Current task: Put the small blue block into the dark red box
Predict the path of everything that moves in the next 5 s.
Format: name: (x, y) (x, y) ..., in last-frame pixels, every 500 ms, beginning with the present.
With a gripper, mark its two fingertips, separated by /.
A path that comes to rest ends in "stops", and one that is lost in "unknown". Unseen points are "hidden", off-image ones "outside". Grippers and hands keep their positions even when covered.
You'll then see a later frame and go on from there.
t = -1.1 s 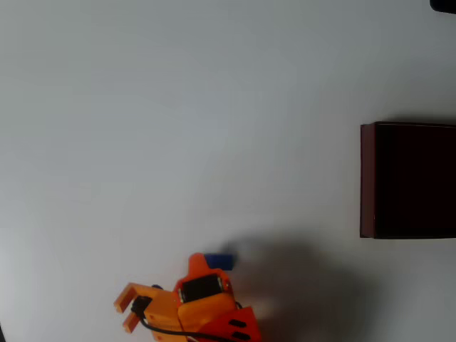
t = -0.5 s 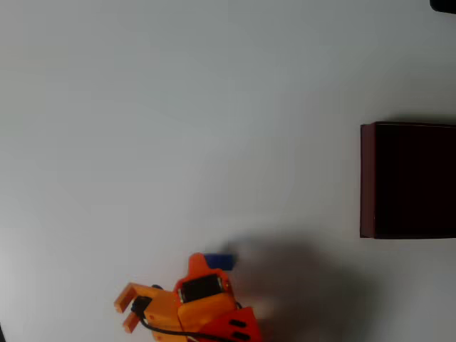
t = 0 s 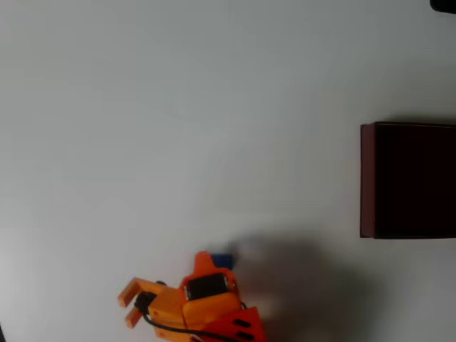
gripper: (204, 258)/(204, 258) (204, 258)/(204, 258) (200, 258)/(201, 248) (195, 261)/(205, 237) (181, 281)/(195, 255) (185, 284)/(198, 258) (199, 279)/(232, 269) (191, 257)/(216, 283) (229, 246)/(246, 280) (207, 243)/(218, 277) (205, 240)/(214, 274)

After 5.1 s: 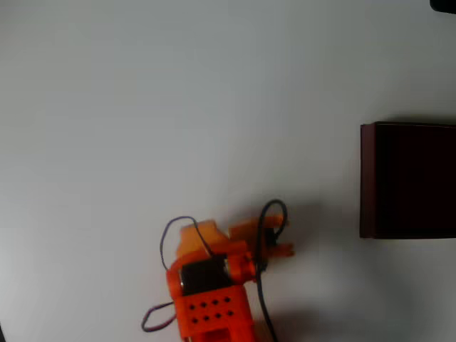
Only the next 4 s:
small blue block: hidden (225, 233) hidden hidden hidden hidden hidden (407, 194) (407, 194)
gripper: (206, 243)/(214, 277) (208, 240)/(210, 247) (239, 249)/(243, 257) (357, 222)/(363, 228) (403, 199)/(422, 208) (367, 187)/(383, 180) (236, 201)/(236, 201) (212, 238)/(212, 238) (207, 256)/(207, 256)

